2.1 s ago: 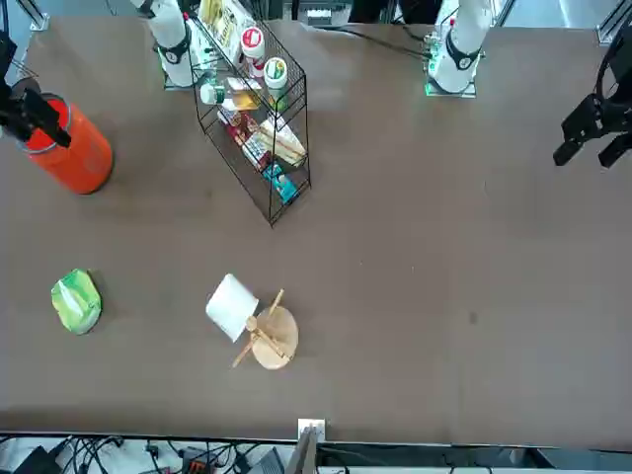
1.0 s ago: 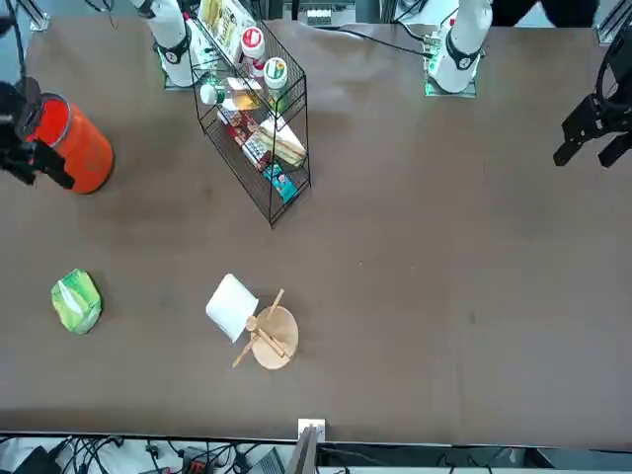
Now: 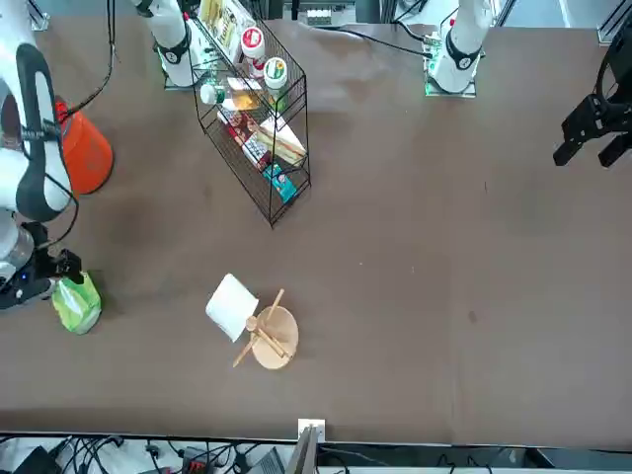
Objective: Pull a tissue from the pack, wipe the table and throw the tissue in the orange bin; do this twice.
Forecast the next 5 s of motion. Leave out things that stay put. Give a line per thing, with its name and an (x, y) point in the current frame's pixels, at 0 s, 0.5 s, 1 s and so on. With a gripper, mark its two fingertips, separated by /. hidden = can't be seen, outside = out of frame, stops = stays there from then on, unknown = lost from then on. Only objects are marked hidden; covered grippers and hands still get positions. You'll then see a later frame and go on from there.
white tissue: (71, 298) (71, 298) (71, 298) (72, 299) (75, 301) (71, 295) (74, 279) (80, 262) (121, 237) (161, 221) (193, 206)
left gripper: (81, 280)/(55, 284) (81, 280)/(59, 288) (81, 281)/(62, 291) (79, 284)/(67, 291) (76, 286)/(72, 289) (69, 276)/(65, 279) (73, 260)/(69, 263) (80, 243)/(77, 246) (120, 224)/(118, 228) (159, 209)/(157, 213) (190, 195)/(188, 198)

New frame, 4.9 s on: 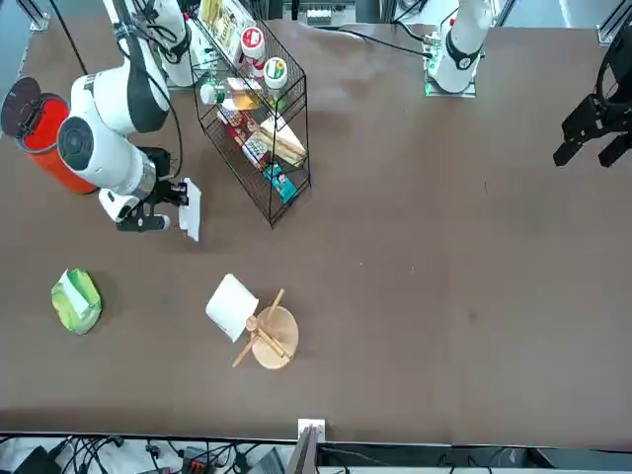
white tissue: (191, 209) (198, 199) (202, 193) (205, 187) (206, 188) (207, 190) stops
left gripper: (188, 198)/(186, 201) (196, 187)/(194, 191) (199, 180)/(197, 184) (203, 173)/(201, 177) (207, 176)/(205, 180) (211, 179)/(209, 183) (212, 179)/(210, 183) (212, 178)/(210, 181) (212, 179)/(210, 183) (214, 183)/(212, 187) (214, 184)/(212, 188)

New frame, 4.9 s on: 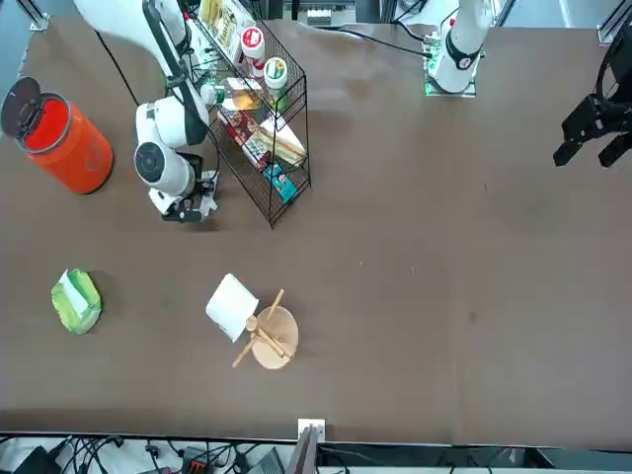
white tissue: (209, 194) (209, 194) (211, 195) (214, 199) (214, 200) (210, 197) (207, 194) (209, 195) (209, 198) (188, 202) (155, 184)
left gripper: (214, 184)/(212, 188) (214, 186)/(212, 190) (217, 190)/(215, 194) (222, 197)/(220, 201) (224, 197)/(222, 200) (220, 190)/(218, 194) (215, 186)/(213, 190) (216, 194)/(214, 198) (218, 198)/(216, 201) (195, 192)/(193, 196) (162, 173)/(160, 176)

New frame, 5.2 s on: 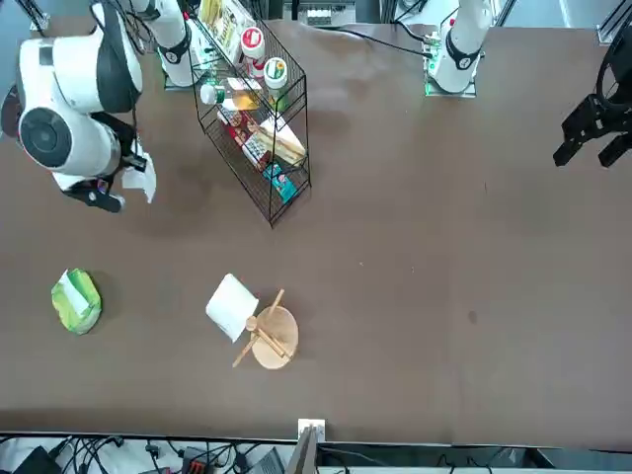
white tissue: (139, 175) (103, 150) (67, 126) (32, 102) (38, 110) (38, 121) hidden hidden hidden hidden hidden
left gripper: (146, 163)/(144, 167) (106, 140)/(104, 144) (65, 118)/(63, 121) (25, 95)/(23, 99) (30, 107)/(28, 111) (40, 119)/(37, 126) (47, 130)/(40, 142) (52, 167)/(47, 180) (57, 204)/(54, 218) (67, 238)/(64, 253) (80, 255)/(69, 271)

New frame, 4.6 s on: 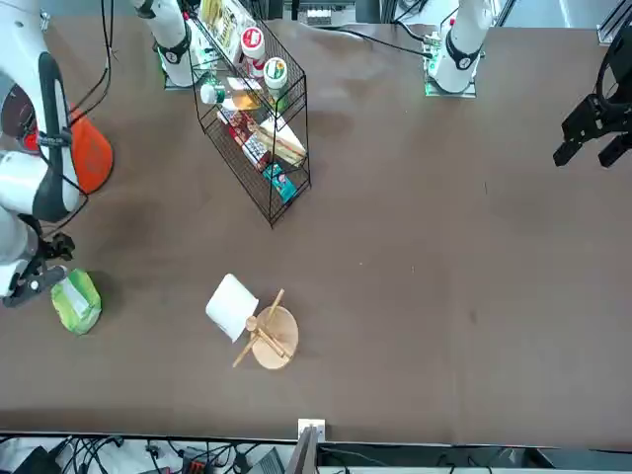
white tissue: (74, 294) (74, 294) (75, 295) (76, 297) (72, 297) (63, 296) (76, 266) (119, 232) (164, 206) (186, 205) (194, 206)
left gripper: (73, 244)/(69, 260) (82, 259)/(69, 275) (85, 271)/(72, 282) (81, 277)/(75, 282) (72, 273)/(68, 277) (60, 263)/(56, 267) (83, 241)/(81, 245) (129, 216)/(127, 220) (173, 199)/(171, 202) (198, 198)/(196, 202) (207, 196)/(205, 200)

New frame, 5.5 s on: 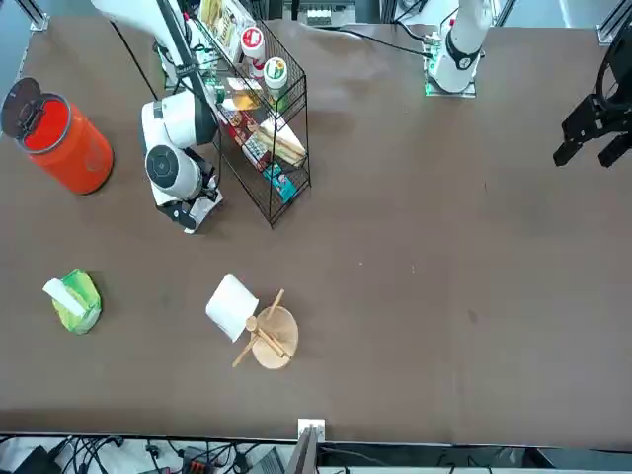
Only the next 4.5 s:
white tissue: (202, 207) (202, 208) (201, 209) (200, 209) (199, 208) (199, 204) (198, 197) (196, 189) stops
left gripper: (216, 194)/(213, 198) (214, 194)/(211, 198) (212, 195)/(209, 199) (210, 196)/(207, 199) (209, 196)/(206, 199) (209, 192)/(206, 196) (208, 185)/(205, 189) (206, 178)/(203, 182) (202, 179)/(199, 183) (202, 191)/(199, 195)

